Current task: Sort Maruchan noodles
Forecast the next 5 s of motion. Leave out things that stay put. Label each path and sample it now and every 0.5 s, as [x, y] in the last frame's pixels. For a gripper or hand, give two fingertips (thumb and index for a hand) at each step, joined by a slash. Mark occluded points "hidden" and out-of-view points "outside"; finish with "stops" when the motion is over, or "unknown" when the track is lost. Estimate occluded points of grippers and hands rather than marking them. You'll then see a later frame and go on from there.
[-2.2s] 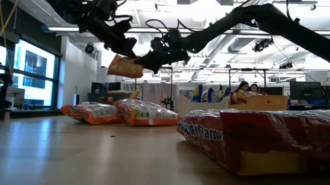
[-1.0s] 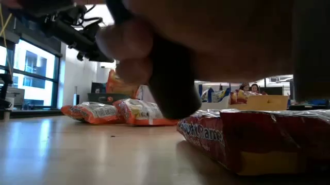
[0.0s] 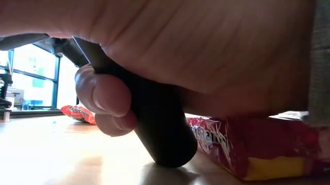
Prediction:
human hand: [0, 25]/[52, 34] [0, 16]/[43, 27] [0, 8]/[34, 20] [0, 3]/[28, 15] outside outside outside outside outside outside outside
robot's left gripper: [115, 89]/[115, 89] [112, 95]/[112, 95] [115, 105]/[115, 105] [116, 104]/[116, 104] [115, 104]/[115, 104] [116, 102]/[116, 102] [117, 99]/[117, 99] [117, 93]/[117, 93] [125, 72]/[125, 72] [123, 79]/[122, 78] [126, 95]/[121, 94]
robot's right gripper: [127, 89]/[127, 89] [125, 90]/[125, 90] [124, 89]/[124, 89] [123, 90]/[124, 87] [131, 76]/[133, 74] [142, 60]/[142, 60] [143, 62]/[143, 62] [144, 66]/[144, 66] [151, 66]/[152, 66] [176, 49]/[176, 49] [180, 46]/[180, 46]

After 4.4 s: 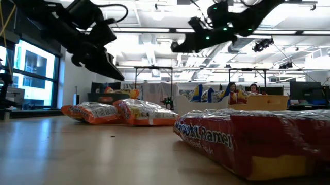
orange ramen packet: [147, 113] [148, 114] [150, 115] [153, 112] [159, 103] [156, 114] [161, 115] [165, 112] [165, 95] [176, 78] [170, 73]
robot's left gripper: [123, 79]/[123, 79] [124, 92]/[119, 91] [128, 109]/[122, 111] [128, 105]/[126, 106] [140, 86]/[140, 86] [146, 77]/[146, 77] [135, 104]/[131, 103] [145, 119]/[140, 123] [147, 102]/[147, 102] [157, 67]/[157, 67] [158, 56]/[158, 56]
robot's right gripper: [172, 51]/[172, 51] [180, 46]/[180, 46] [180, 47]/[180, 47] [180, 47]/[180, 47] [180, 56]/[180, 56] [178, 68]/[178, 68] [179, 71]/[180, 70] [179, 71]/[180, 71] [180, 73]/[181, 71] [179, 70]/[180, 69] [180, 62]/[185, 56]

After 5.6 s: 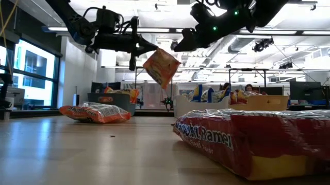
orange ramen packet: [162, 68] [167, 58] [172, 53] [173, 52] [174, 50] [179, 44] [186, 9] hidden hidden hidden hidden
robot's left gripper: [159, 48]/[159, 48] [161, 40]/[161, 40] [170, 30]/[170, 30] [172, 28]/[172, 28] [170, 29]/[170, 26] [151, 35]/[152, 29] [141, 14]/[140, 7] outside outside outside outside
robot's right gripper: [175, 50]/[183, 48] [172, 48]/[179, 49] [171, 48]/[177, 49] [171, 45]/[174, 47] [171, 44]/[173, 46] [179, 41]/[180, 42] outside outside outside outside outside

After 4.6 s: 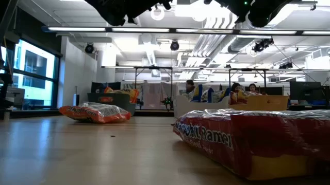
orange ramen packet: hidden hidden [164, 7] [139, 47] [120, 81] [119, 87] [119, 94] [118, 96] [116, 97] [115, 98] [114, 100]
robot's left gripper: outside outside [161, 6]/[160, 2] [123, 48]/[122, 48] [119, 78]/[117, 78] [116, 84]/[114, 85] [116, 92]/[114, 93] [117, 98]/[115, 100] [116, 95]/[114, 99] [114, 93]/[113, 96] [113, 93]/[112, 97]
robot's right gripper: outside outside [181, 2]/[184, 6] [183, 28]/[184, 29] [183, 32]/[183, 32] stops

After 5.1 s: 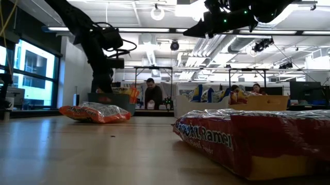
robot's left gripper: [113, 92]/[112, 97] [114, 83]/[113, 89] [117, 79]/[117, 82] [112, 83]/[115, 84] [115, 89]/[119, 91] [116, 90]/[119, 91] [139, 70]/[140, 70] [148, 52]/[148, 52] [148, 49]/[148, 49] [149, 47]/[148, 46] [145, 51]/[145, 51]
robot's right gripper: [183, 34]/[183, 34] [183, 34]/[183, 34] [183, 34]/[183, 34] [183, 34]/[183, 34] [183, 33]/[183, 33] [183, 34]/[183, 34] [201, 59]/[201, 59] [254, 70]/[254, 70] outside outside outside

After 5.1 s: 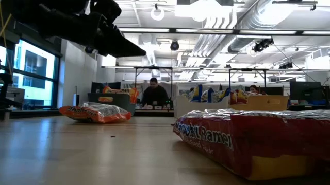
red roast beef ramen packet: [261, 142] [261, 142] [258, 143] [251, 143] stops
blue soy sauce ramen packet: hidden hidden hidden [230, 67] [189, 80] [177, 83] [188, 80] [190, 78] [180, 64] [169, 35] [159, 24]
robot's left gripper: [145, 53]/[145, 53] [146, 54]/[145, 54] [146, 52]/[146, 52] [142, 44]/[138, 42] [156, 42]/[153, 33] [165, 69]/[171, 67] [167, 73]/[170, 73] [169, 74]/[170, 74] [161, 72]/[161, 71] [153, 38]/[153, 35] [145, 28]/[145, 25]
robot's right gripper: outside outside outside [249, 23]/[249, 23] [199, 48]/[199, 48] [181, 50]/[181, 50] [176, 40]/[176, 40] [173, 36]/[173, 36] [220, 20]/[221, 18] [203, 25]/[202, 28] [183, 7]/[185, 16]

